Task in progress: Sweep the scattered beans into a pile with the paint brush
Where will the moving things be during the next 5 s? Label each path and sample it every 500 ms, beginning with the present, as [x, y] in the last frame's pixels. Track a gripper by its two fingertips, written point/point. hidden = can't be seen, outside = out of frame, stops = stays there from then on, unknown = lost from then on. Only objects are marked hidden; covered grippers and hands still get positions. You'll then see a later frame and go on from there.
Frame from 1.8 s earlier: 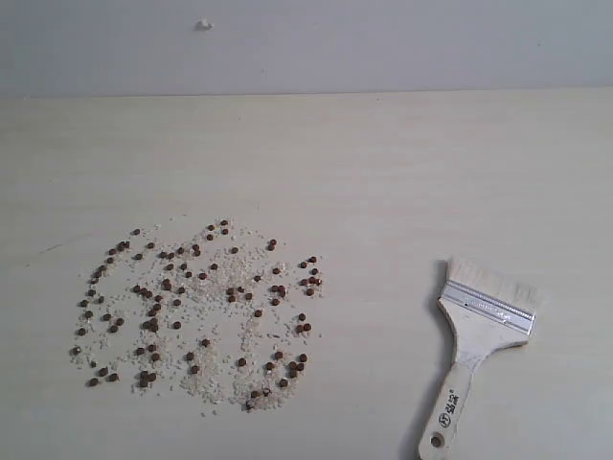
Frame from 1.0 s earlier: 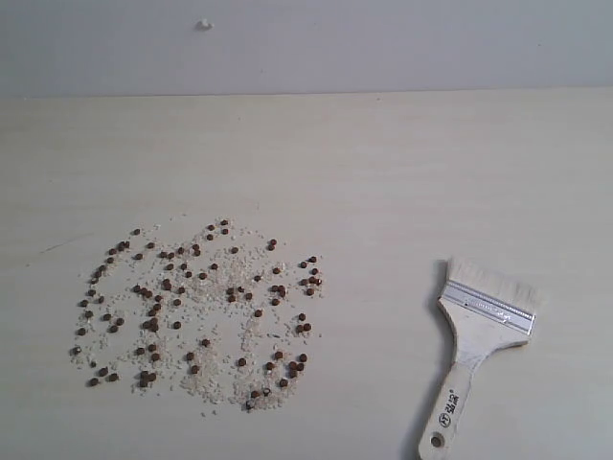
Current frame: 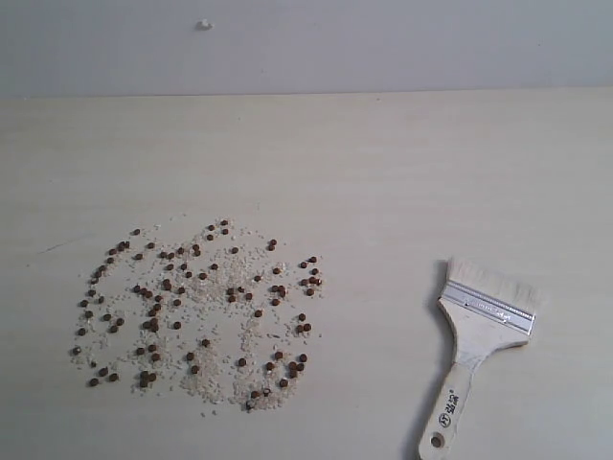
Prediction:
white paint brush: [476, 337] [476, 337] [476, 337] [476, 337] [476, 337] [476, 337] [476, 337] [476, 337] [485, 334] [501, 329] [516, 324]
robot's right gripper: outside [589, 214]/[589, 214] [593, 317]/[582, 306] [498, 363]/[433, 315] [487, 387]/[426, 340] [483, 396]/[429, 346] [489, 393]/[435, 343] [491, 400]/[439, 353] [466, 380]/[442, 358] [487, 393]/[462, 370] [495, 350]/[471, 324]

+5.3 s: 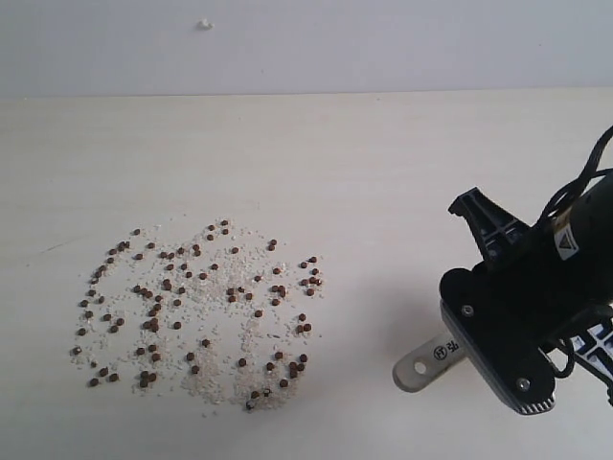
white paint brush: [526, 321] [524, 315] [506, 288] [503, 235] [514, 201] [511, 196] [509, 195] [507, 194] [503, 180] [497, 158] [497, 147]
robot's left gripper: outside outside outside outside outside outside outside outside outside [3, 142]/[3, 142] [74, 133]/[74, 133]
robot's right gripper: [497, 335]/[474, 306] [500, 337]/[478, 307] [468, 306]/[454, 275] [439, 228]/[453, 201] [484, 149]/[515, 140] [480, 148]/[511, 139] [477, 147]/[508, 137] [477, 147]/[508, 138] [475, 128]/[507, 119] [471, 114]/[503, 105] [466, 87]/[499, 80]

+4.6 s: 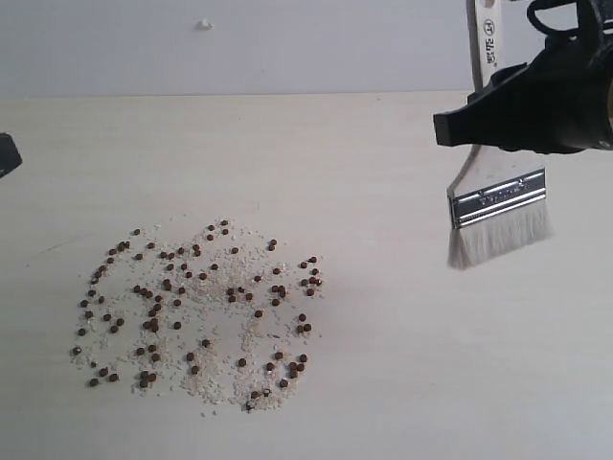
white paint brush: [496, 153] [497, 146] [482, 131] [444, 106] [403, 88] [381, 84] [383, 83] [394, 87] [370, 70] [308, 44] [252, 44]
robot's left gripper: [21, 151]/[21, 151] [114, 152]/[114, 152] [296, 160]/[370, 199] [371, 109]/[449, 146] [369, 95]/[447, 136] [369, 109]/[441, 153] [397, 107]/[412, 115] [401, 108]/[416, 116] [392, 70]/[404, 78] [338, 73]/[345, 79] [265, 68]/[268, 75]
robot's right gripper: [469, 101]/[501, 93] [466, 87]/[499, 80] [464, 85]/[496, 79] [431, 46]/[462, 47] [399, 7]/[428, 13] outside/[414, 10] [392, 3]/[421, 12] [387, 2]/[418, 8] outside outside outside

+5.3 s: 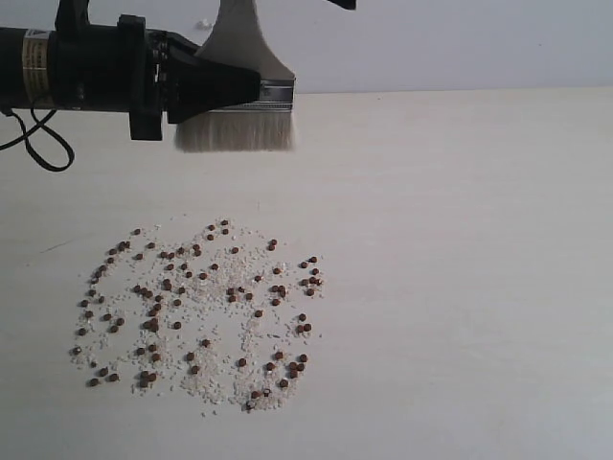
white paint brush: [236, 56] [236, 57] [238, 51] [240, 46] [269, 41] [343, 14] [320, 30] [279, 65] [271, 97] [243, 137] [206, 187]
robot's left gripper: [264, 81]/[266, 89] [264, 85]/[266, 94] [264, 76]/[266, 85] [266, 71]/[268, 80] [249, 44]/[261, 79] [111, 44]/[111, 44] outside outside stops
robot's right gripper: outside [249, 6]/outside outside outside outside outside outside [239, 34]/[247, 24] [246, 53]/[253, 41] [196, 104]/[203, 91] [133, 157]/[138, 144]

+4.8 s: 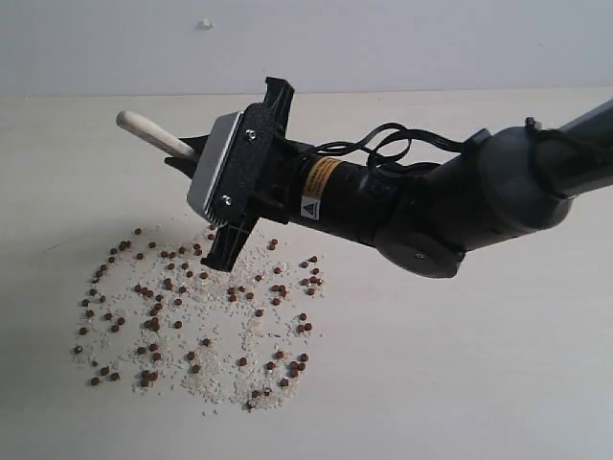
white paint brush: [230, 183] [170, 193] [120, 212] [108, 250] [85, 236] [63, 222] [65, 227] [64, 205] [54, 132] [67, 181] [69, 225]
robot's right gripper: [169, 159]/[175, 146] [84, 185]/[86, 172] [84, 222]/[84, 210] [69, 246]/[69, 234] [61, 207]/[59, 194] [36, 222]/[34, 209] [45, 274]/[41, 262] [14, 191]/[13, 178] outside [32, 181]/[32, 169] [29, 220]/[28, 209]

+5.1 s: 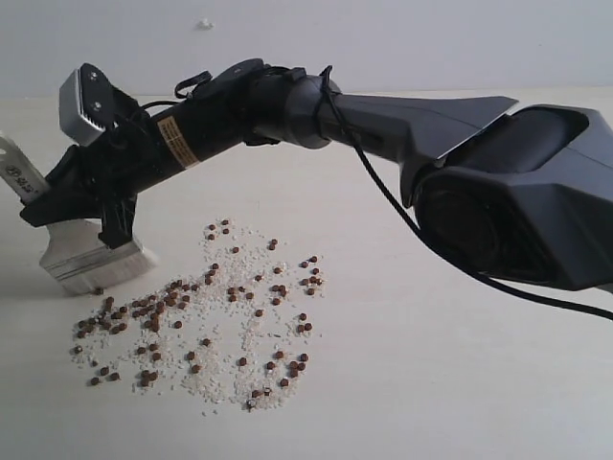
white paint brush: [69, 232] [50, 135] [75, 65] [107, 55] [124, 72] [123, 111] [96, 185] [74, 248] [68, 270] [70, 295] [103, 295]
robot's right gripper: [27, 213]/[27, 203] outside outside outside [88, 13]/[91, 1] [116, 56]/[127, 50] [79, 113]/[92, 115] [52, 182]/[70, 182] [80, 217]/[96, 218] [57, 225]/[72, 227] [109, 238]/[123, 239]

